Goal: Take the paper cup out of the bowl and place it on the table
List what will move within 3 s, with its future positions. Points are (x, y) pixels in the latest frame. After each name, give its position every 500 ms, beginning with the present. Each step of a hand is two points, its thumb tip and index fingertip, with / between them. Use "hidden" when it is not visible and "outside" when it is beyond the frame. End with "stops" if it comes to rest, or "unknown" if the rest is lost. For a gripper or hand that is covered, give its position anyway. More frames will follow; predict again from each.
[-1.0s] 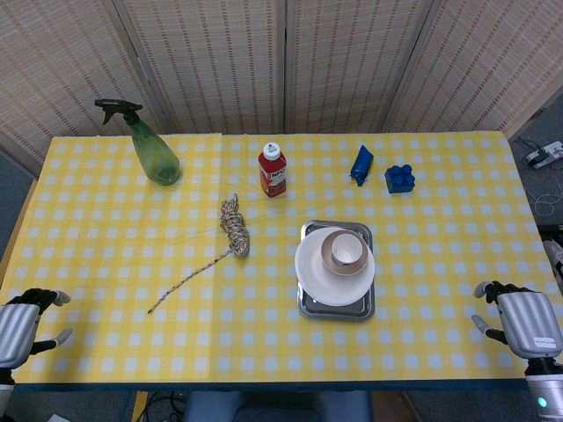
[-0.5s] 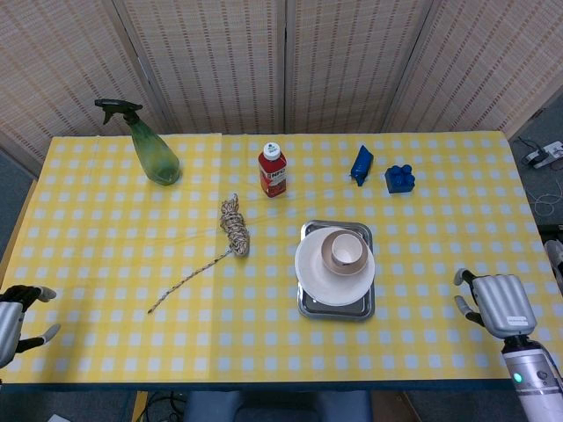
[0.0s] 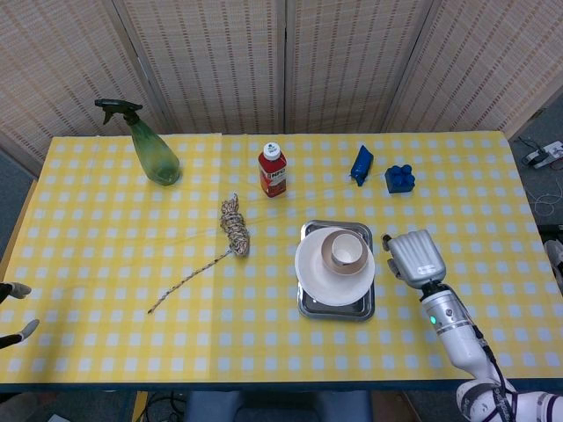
white paper cup: (347, 250) (347, 250) (345, 249) (342, 247) (305, 255) (268, 272) (257, 280)
right robot hand: (389, 261)/(385, 247) (357, 260)/(351, 244) (351, 261)/(345, 245) (343, 262)/(335, 246) (306, 270)/(299, 254) (270, 285)/(263, 271) (274, 281)/(258, 258)

